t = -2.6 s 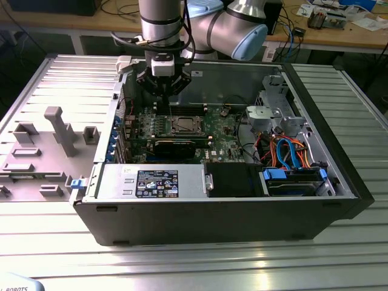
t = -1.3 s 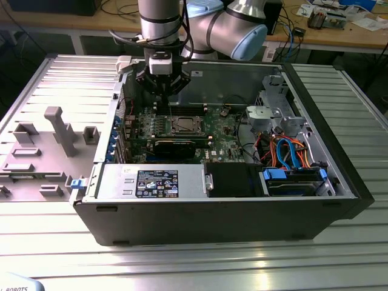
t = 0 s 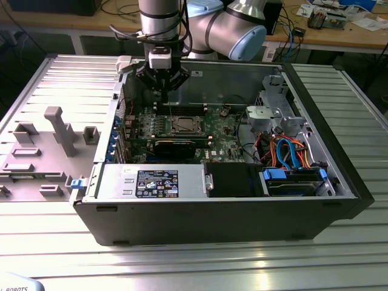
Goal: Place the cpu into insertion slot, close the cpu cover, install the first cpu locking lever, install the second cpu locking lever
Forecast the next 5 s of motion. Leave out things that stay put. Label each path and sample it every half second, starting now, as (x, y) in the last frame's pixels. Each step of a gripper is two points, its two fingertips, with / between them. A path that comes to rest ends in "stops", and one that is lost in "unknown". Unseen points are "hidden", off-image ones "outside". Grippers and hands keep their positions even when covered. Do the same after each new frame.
metal cpu locking lever: (170, 107) (170, 107) (173, 108) (179, 109) (182, 109) stops
gripper: (164, 102)/(165, 102) (165, 101)/(165, 101) (165, 101)/(166, 101) (170, 101)/(170, 101) (173, 102)/(173, 102) (176, 102)/(176, 102) (177, 103)/(177, 103) stops

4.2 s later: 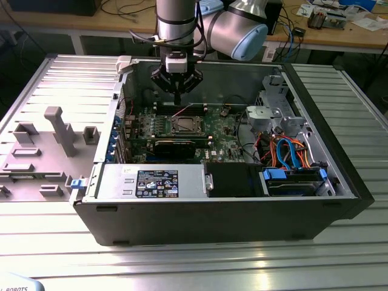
gripper: (177, 104)/(177, 104) (177, 103)/(178, 103) (180, 105)/(180, 105) (181, 106)/(181, 106) (181, 107)/(182, 107) (183, 107)/(183, 107) (184, 108)/(184, 108) (184, 108)/(184, 108) (184, 108)/(184, 108) (184, 104)/(184, 104) (184, 98)/(184, 98)

